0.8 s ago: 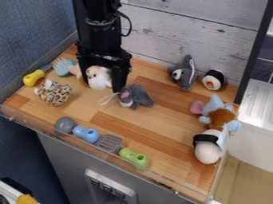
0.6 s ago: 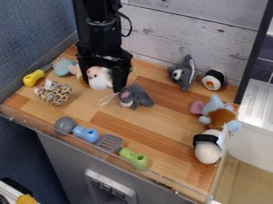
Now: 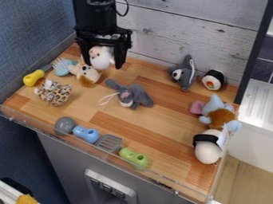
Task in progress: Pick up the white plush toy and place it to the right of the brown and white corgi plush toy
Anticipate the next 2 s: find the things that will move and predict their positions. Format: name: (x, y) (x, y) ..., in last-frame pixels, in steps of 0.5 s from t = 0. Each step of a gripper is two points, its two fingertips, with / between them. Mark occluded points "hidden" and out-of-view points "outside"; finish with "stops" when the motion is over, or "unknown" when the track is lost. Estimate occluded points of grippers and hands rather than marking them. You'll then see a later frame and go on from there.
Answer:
white plush toy: (102, 56) (105, 47) (108, 54) (110, 61) (108, 62)
black robot gripper: (89, 65)/(118, 69) (91, 56)/(120, 60) (94, 60)/(122, 66) (97, 64)/(123, 71) (97, 65)/(119, 72)

